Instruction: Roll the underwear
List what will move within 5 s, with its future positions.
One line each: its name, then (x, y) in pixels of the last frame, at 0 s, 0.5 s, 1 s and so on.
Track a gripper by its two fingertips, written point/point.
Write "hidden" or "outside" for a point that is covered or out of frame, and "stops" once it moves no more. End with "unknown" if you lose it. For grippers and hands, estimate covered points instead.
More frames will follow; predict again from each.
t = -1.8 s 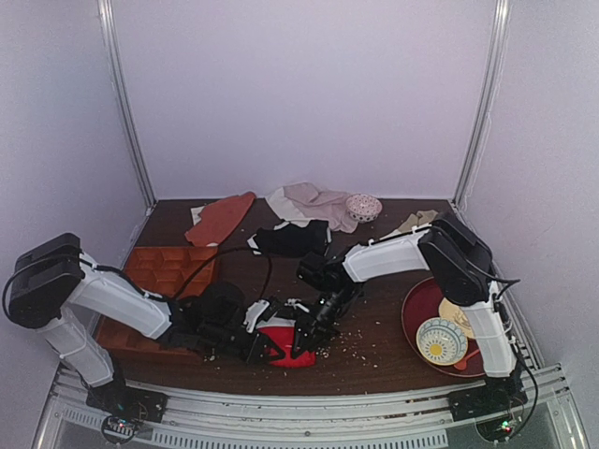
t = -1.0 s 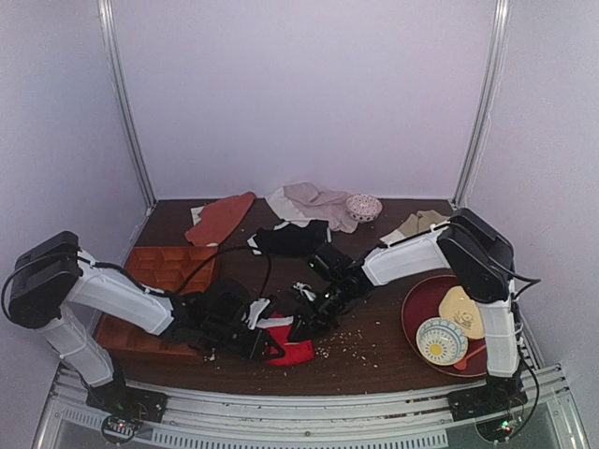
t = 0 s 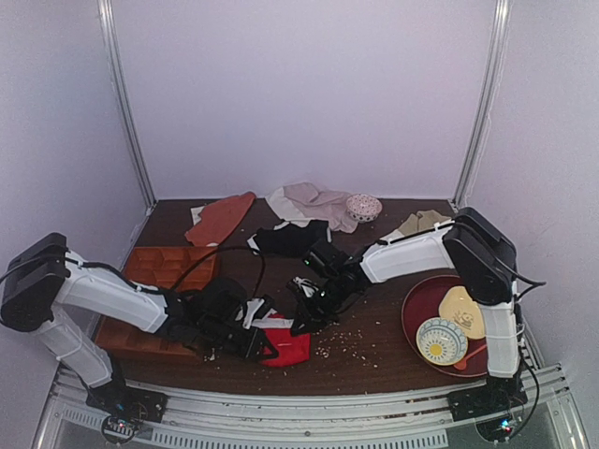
right gripper: (292, 335)/(299, 333) (292, 335)/(299, 333) (293, 335)/(301, 333) (303, 334)/(310, 334) (303, 329)/(311, 330) (296, 336)/(304, 337) (290, 351)/(299, 351) (291, 346)/(302, 348) (297, 338)/(312, 346) (286, 354)/(300, 366) (275, 370)/(288, 386)

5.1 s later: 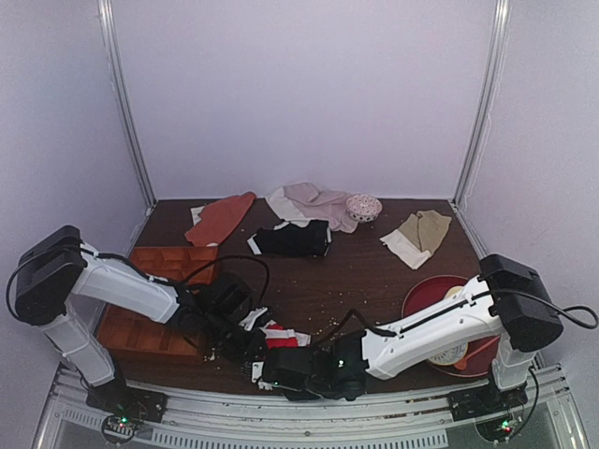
red underwear with white waistband: (284, 347) (283, 349) (280, 351) (271, 354) (272, 357) (272, 358) (273, 355) (274, 353) (276, 352) stops
left gripper: (271, 363)/(271, 355) (267, 364)/(268, 357) (260, 366)/(261, 358) (241, 366)/(244, 357) (231, 368)/(235, 358) (230, 365)/(234, 357) (232, 361)/(238, 351) (236, 359)/(242, 346) (245, 356)/(249, 346) (255, 354)/(254, 344) (262, 354)/(257, 344)
right gripper: (273, 372)/(286, 389) (271, 375)/(284, 396) (269, 376)/(282, 398) (266, 373)/(278, 391) (272, 371)/(277, 379) (270, 373)/(277, 375) (269, 368)/(276, 368) (269, 365)/(276, 365) (271, 363)/(277, 363) stops

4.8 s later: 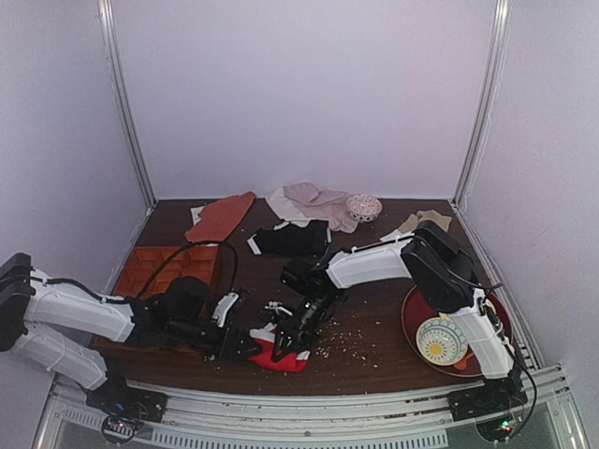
left gripper: (261, 352)/(257, 342) (264, 359)/(257, 346) (263, 364)/(256, 351) (265, 363)/(258, 352) (268, 360)/(263, 352) (269, 360)/(265, 353) (270, 362)/(267, 355) (271, 366)/(269, 359) (272, 367)/(271, 360) (269, 366)/(270, 358) (267, 366)/(268, 358)
right gripper: (273, 360)/(280, 360) (273, 360)/(280, 360) (274, 360)/(281, 359) (275, 359)/(282, 358) (278, 357)/(285, 357) (281, 357)/(287, 356) (285, 350)/(296, 351) (285, 352)/(310, 361) (283, 371)/(308, 389) (276, 368)/(293, 386) (272, 372)/(284, 390)

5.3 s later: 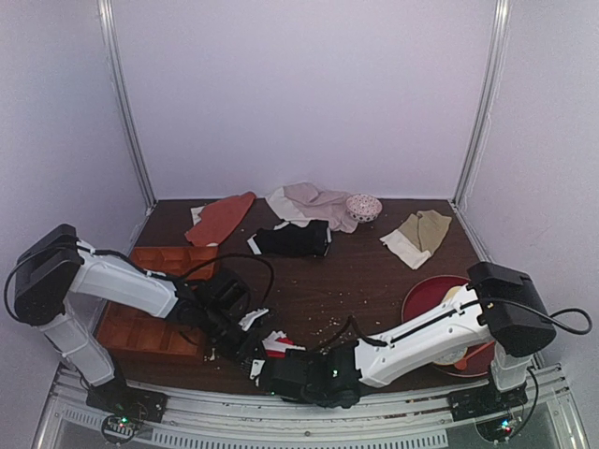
left gripper: (267, 366)/(268, 358) (266, 367)/(267, 359) (259, 358)/(261, 350) (252, 349)/(255, 342) (252, 346)/(255, 339) (259, 345)/(259, 337) (267, 343)/(264, 335) stops
right gripper: (271, 373)/(283, 391) (271, 374)/(283, 393) (276, 368)/(286, 380) (282, 362)/(290, 367) (280, 357)/(288, 358) (278, 355)/(285, 356) (281, 355)/(288, 356) (289, 353)/(296, 354) (297, 351)/(304, 353) (302, 350)/(309, 353) (298, 354)/(305, 356)

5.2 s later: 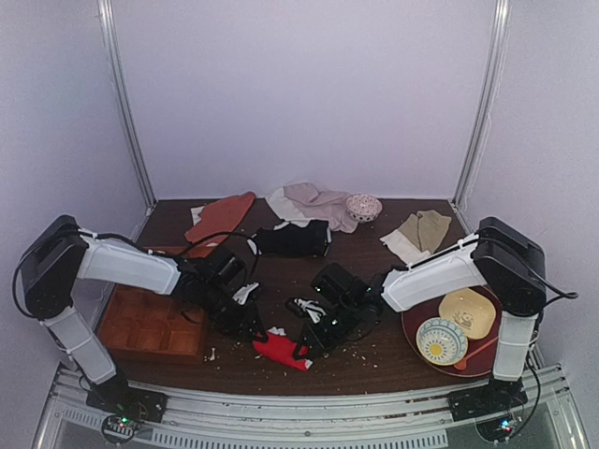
red underwear with white waistband: (282, 349) (278, 349) (274, 350) (258, 353) (253, 352) (253, 350) stops
left gripper: (267, 340)/(265, 334) (250, 338)/(255, 329) (234, 335)/(245, 325) (210, 359)/(223, 342) (233, 360)/(242, 347) (254, 348)/(248, 340) (259, 342)/(252, 336) stops
right gripper: (295, 356)/(302, 358) (292, 357)/(300, 359) (289, 357)/(297, 359) (268, 362)/(276, 366) (263, 362)/(271, 366) (261, 361)/(268, 366) stops

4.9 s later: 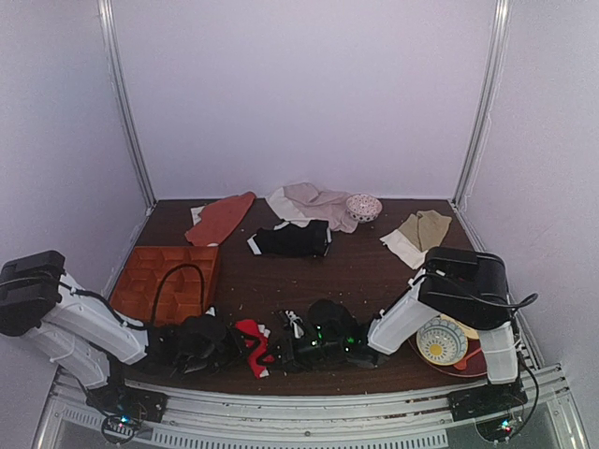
red underwear with white waistband: (253, 346) (253, 347) (251, 340) (222, 313) (200, 307) (192, 291) (197, 279) (197, 294) (196, 297) (193, 301) (192, 303)
left gripper: (259, 342)/(254, 336) (261, 344)/(255, 337) (258, 336)/(253, 330) (230, 308)/(225, 302) (208, 304)/(205, 298) (201, 289)/(197, 283) (205, 276)/(201, 270) (205, 292)/(201, 286) (203, 295)/(200, 289) (200, 300)/(197, 294) (197, 303)/(196, 297)
right gripper: (256, 360)/(263, 365) (260, 365)/(266, 370) (284, 366)/(293, 372) (296, 354)/(305, 359) (301, 345)/(310, 349) (304, 339)/(314, 343) (306, 337)/(315, 340) (308, 336)/(317, 340) (309, 334)/(318, 337) stops

